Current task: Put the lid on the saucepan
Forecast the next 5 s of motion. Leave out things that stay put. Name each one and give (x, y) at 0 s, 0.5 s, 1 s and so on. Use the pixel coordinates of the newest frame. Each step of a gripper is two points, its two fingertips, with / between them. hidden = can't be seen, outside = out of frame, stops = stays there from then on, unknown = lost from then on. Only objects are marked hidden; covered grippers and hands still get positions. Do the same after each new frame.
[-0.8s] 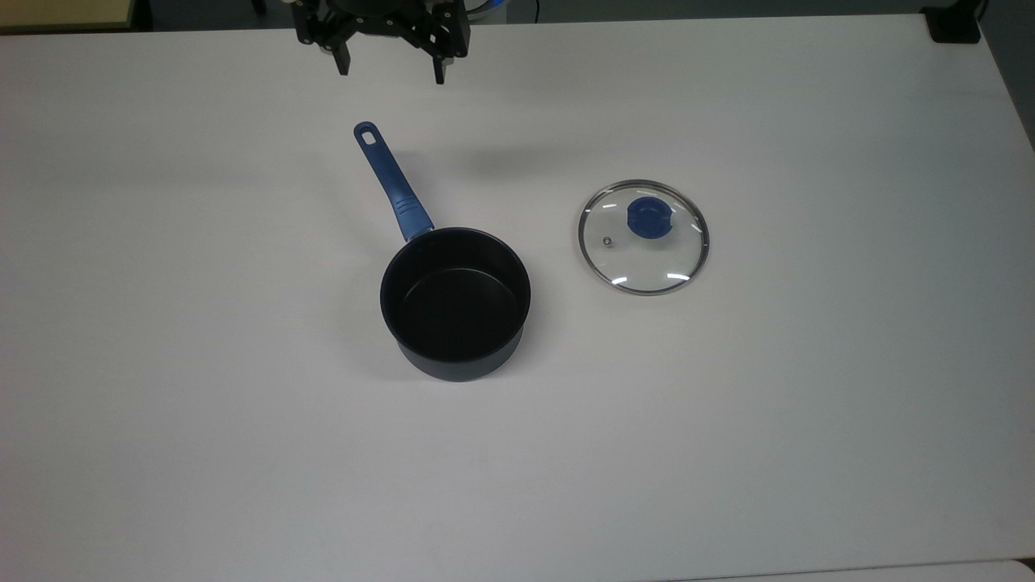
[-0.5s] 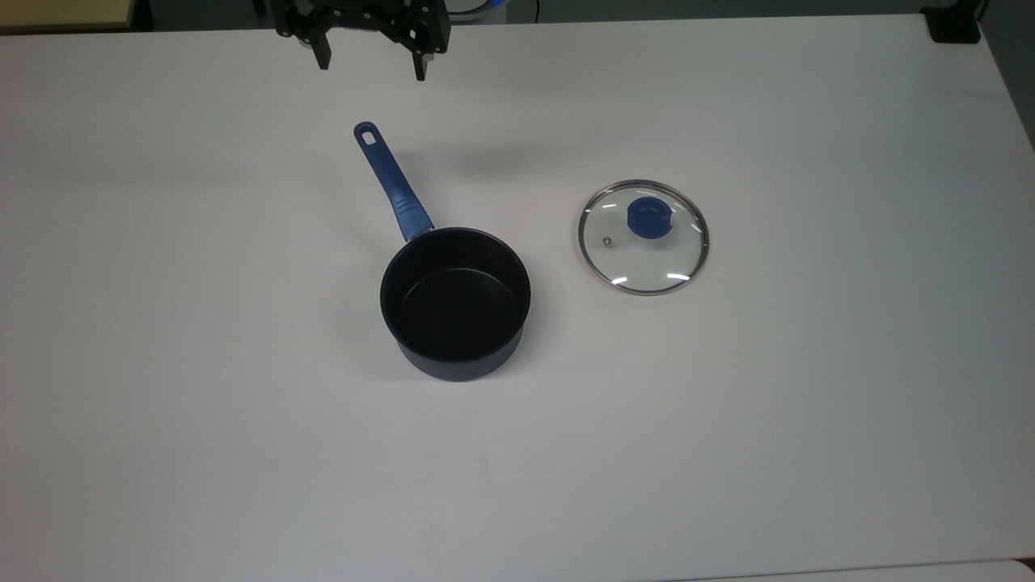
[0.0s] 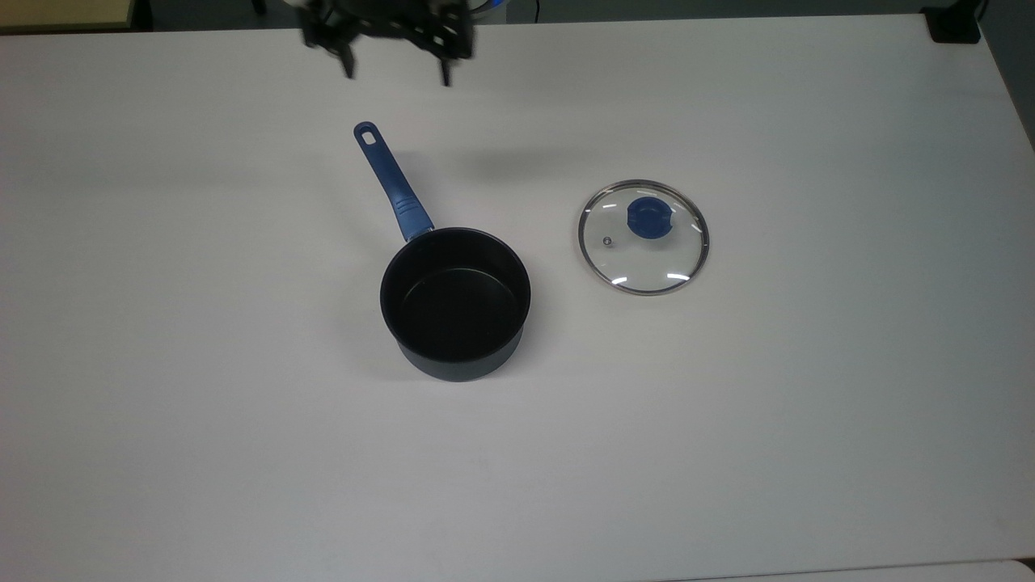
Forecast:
glass lid with blue knob: (644, 236) (644, 236) (644, 236) (644, 236) (645, 235) (640, 224) (589, 213) (489, 239) (435, 277) (452, 281) (455, 285)
gripper: (358, 73)/(444, 80) (540, 127)/(622, 125) (606, 194)/(680, 194) (629, 218)/(696, 217) (637, 230)/(682, 229) (631, 222)/(674, 222) (589, 190)/(637, 194) (438, 211)/(486, 225) (404, 260)/(449, 276) (422, 262)/(467, 278) (432, 263)/(477, 279)

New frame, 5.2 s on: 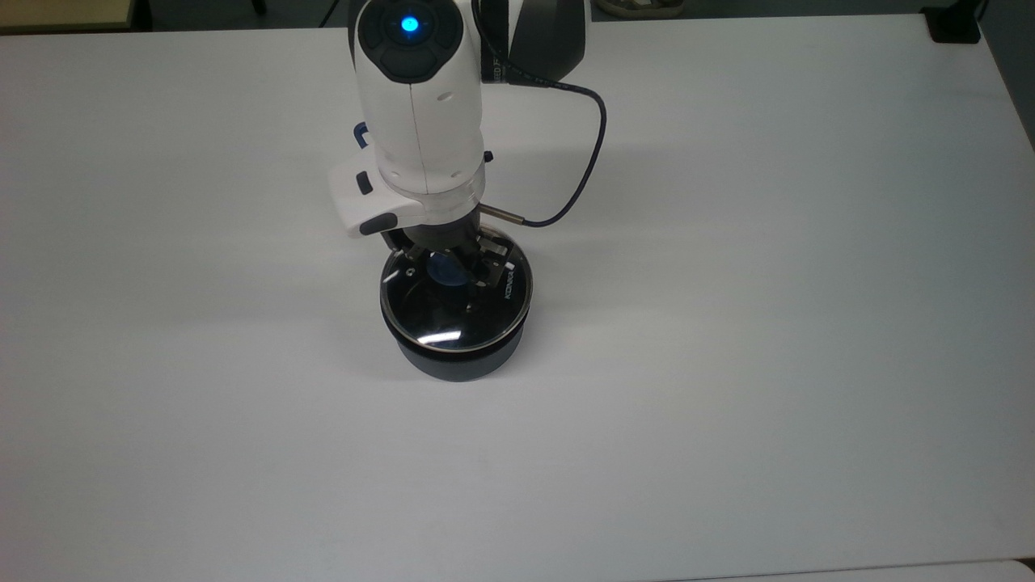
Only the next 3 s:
gripper: (429, 268)/(474, 285) (428, 277)/(472, 295) (433, 277)/(477, 294) (435, 270)/(480, 286) (436, 268)/(480, 285) (439, 261)/(483, 278) (429, 250)/(497, 277)

